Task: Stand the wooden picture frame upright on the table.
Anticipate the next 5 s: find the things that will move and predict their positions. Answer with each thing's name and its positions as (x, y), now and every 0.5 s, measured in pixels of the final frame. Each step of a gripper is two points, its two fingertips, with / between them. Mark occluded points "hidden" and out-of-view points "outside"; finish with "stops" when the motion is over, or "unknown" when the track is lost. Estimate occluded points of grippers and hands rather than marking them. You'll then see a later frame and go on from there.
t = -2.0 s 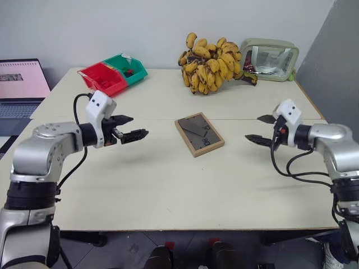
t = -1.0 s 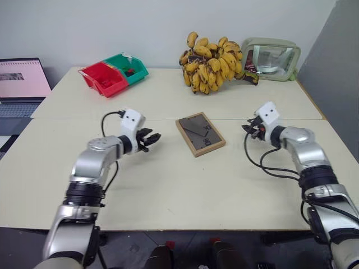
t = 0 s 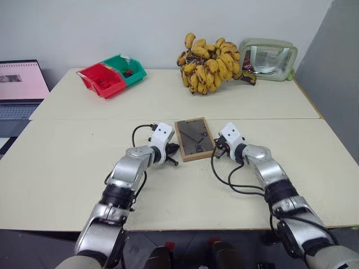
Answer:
wooden picture frame: (195, 139) (189, 158) (190, 159) (190, 159) (189, 162) (189, 167) (189, 167) (189, 167) (187, 168) (182, 168) (187, 164)
left gripper: (177, 145)/(179, 147) (168, 167)/(170, 168) (167, 177)/(169, 178) (167, 159)/(169, 161) (167, 166)/(170, 167) (166, 173)/(168, 174) (161, 175)/(164, 175) (167, 179)/(169, 177) (176, 182)/(181, 177) (183, 183)/(187, 179) (190, 181)/(194, 178)
right gripper: (216, 140)/(214, 141) (210, 161)/(208, 163) (213, 168)/(210, 170) (208, 163)/(206, 165) (209, 165)/(208, 167) (212, 166)/(211, 168) (214, 163)/(213, 165) (211, 159)/(210, 161) (205, 168)/(203, 170) (201, 168)/(200, 170) (212, 163)/(210, 165)

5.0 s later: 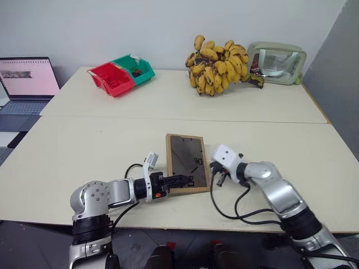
wooden picture frame: (187, 164) (185, 145) (182, 126) (185, 125) (184, 127) (191, 128) (195, 138) (192, 130) (184, 121) (178, 127) (173, 132)
left gripper: (190, 181)/(194, 178) (186, 166)/(189, 163) (181, 149)/(185, 146) (182, 149)/(186, 146) (179, 146)/(182, 143) (184, 144)/(188, 141) (188, 154)/(192, 150) (169, 143)/(176, 136) (144, 136)/(151, 134) (141, 141)/(154, 146) (139, 147)/(156, 157)
right gripper: (212, 163)/(210, 165) (206, 138)/(200, 146) (186, 114)/(175, 128) (199, 122)/(192, 131) (234, 115)/(224, 138) (216, 107)/(211, 131) (208, 120)/(209, 133) (207, 119)/(206, 131) (201, 121)/(197, 133) (196, 133)/(191, 146) (192, 146)/(185, 158)

